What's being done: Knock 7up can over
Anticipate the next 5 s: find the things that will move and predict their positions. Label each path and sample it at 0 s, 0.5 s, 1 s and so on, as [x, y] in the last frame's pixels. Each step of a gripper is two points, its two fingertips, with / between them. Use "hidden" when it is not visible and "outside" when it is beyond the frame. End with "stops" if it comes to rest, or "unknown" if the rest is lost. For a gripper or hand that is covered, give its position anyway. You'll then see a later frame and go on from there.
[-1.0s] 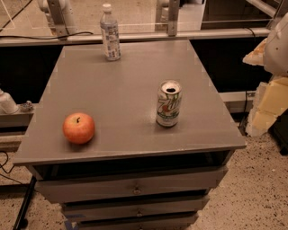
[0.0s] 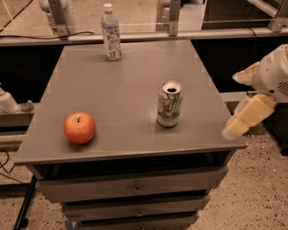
7up can: [169, 104] [169, 104] [169, 104] [169, 104] [165, 100] [159, 95] [152, 90] [143, 85] [134, 80] stops
robot gripper: [227, 135]/[234, 77] [204, 124]/[216, 78] [186, 115]/[201, 77] [176, 108]/[193, 75] [165, 101]/[183, 69] [153, 94]/[172, 61] [141, 84]/[161, 51] [133, 79]/[153, 44] [132, 81]/[151, 46] [142, 88]/[156, 51] [157, 93]/[166, 53]

